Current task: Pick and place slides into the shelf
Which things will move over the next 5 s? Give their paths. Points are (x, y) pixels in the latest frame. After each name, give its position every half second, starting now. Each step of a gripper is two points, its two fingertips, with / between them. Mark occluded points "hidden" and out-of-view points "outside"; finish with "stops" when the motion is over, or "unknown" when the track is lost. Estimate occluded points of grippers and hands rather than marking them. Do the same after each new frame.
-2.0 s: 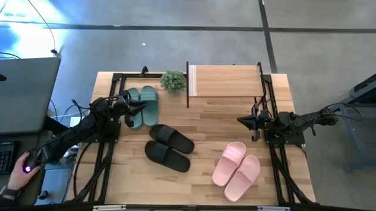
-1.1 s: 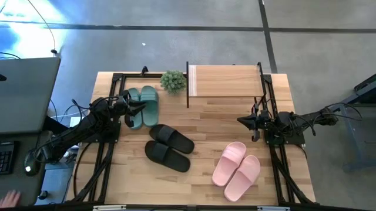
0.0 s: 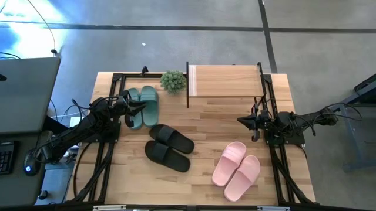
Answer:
robot's right gripper: (237, 119)/(237, 119) (237, 119)/(237, 119) (237, 119)/(237, 119) (239, 115)/(239, 115) (257, 108)/(257, 108) (234, 105)/(234, 105) (200, 114)/(201, 108) (187, 133)/(186, 129) (175, 137)/(173, 134) stops

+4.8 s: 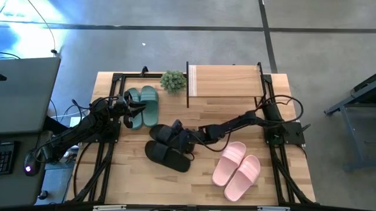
black slide sandal: (172, 138) (171, 139) (170, 139) (176, 135) (193, 114) (209, 93) (217, 73) (215, 74) (214, 77) stops
robot's right gripper: (174, 135)/(171, 131) (169, 132)/(166, 129) (167, 133)/(165, 131) (169, 132)/(169, 132) (187, 112)/(187, 112) (215, 78)/(215, 78) (223, 58)/(223, 58) (215, 68)/(215, 68) (219, 65)/(219, 65) (220, 67)/(220, 67) (220, 69)/(220, 69)

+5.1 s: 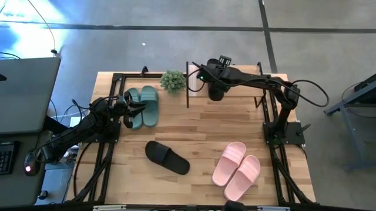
robot's left gripper: (146, 105)/(147, 108) (146, 105)/(147, 108) (146, 105)/(147, 108) (146, 105)/(146, 107) (128, 108)/(126, 111) (120, 108)/(118, 111) (159, 135)/(158, 137) (159, 142)/(160, 145) (160, 148)/(161, 151) (165, 149)/(166, 152) (162, 157)/(164, 160)
robot's right gripper: (219, 70)/(219, 70) (218, 73)/(219, 70) (218, 75)/(219, 71) (220, 80)/(222, 75) (223, 88)/(226, 83) (224, 100)/(227, 95) (228, 114)/(231, 109) (230, 116)/(232, 112) (239, 120)/(240, 117) (248, 117)/(249, 116) (250, 118)/(250, 117)

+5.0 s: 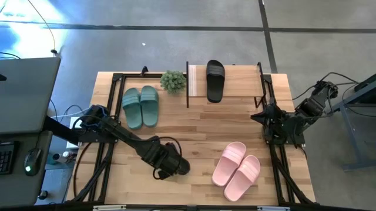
black slide sandal: (167, 157) (167, 157) (164, 158) (162, 157) (162, 157) (162, 157) (161, 157) (160, 157) (173, 161) (186, 165) (199, 120)
robot's left gripper: (162, 157)/(164, 160) (169, 160)/(170, 163) (164, 156)/(166, 158) (165, 153)/(166, 155) (158, 151)/(159, 154) (157, 149)/(162, 157) (147, 148)/(153, 154) (151, 149)/(153, 151) (155, 148)/(155, 148) (183, 150)/(183, 151) (196, 103)/(196, 103)

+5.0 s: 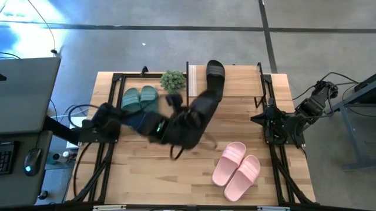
black slide sandal: (199, 120) (198, 83) (198, 80) (197, 77) (198, 76) (199, 79) stops
robot's left gripper: (196, 103)/(196, 103) (196, 70)/(196, 70) (197, 61)/(197, 61) (197, 62)/(197, 62) (196, 66)/(196, 66) (198, 69)/(198, 69) (197, 71)/(197, 71) (198, 71)/(198, 71) (197, 69)/(198, 75) stops

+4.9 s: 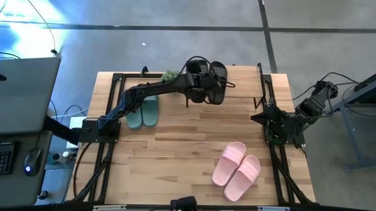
robot's left gripper: (197, 70)/(199, 77) (192, 76)/(196, 83) (183, 80)/(185, 83) (183, 84)/(183, 84) (192, 90)/(192, 90) (196, 126)/(196, 126) (191, 105)/(191, 105) (182, 68)/(182, 68) (174, 89)/(174, 89) (152, 95)/(152, 95) (139, 107)/(139, 107)

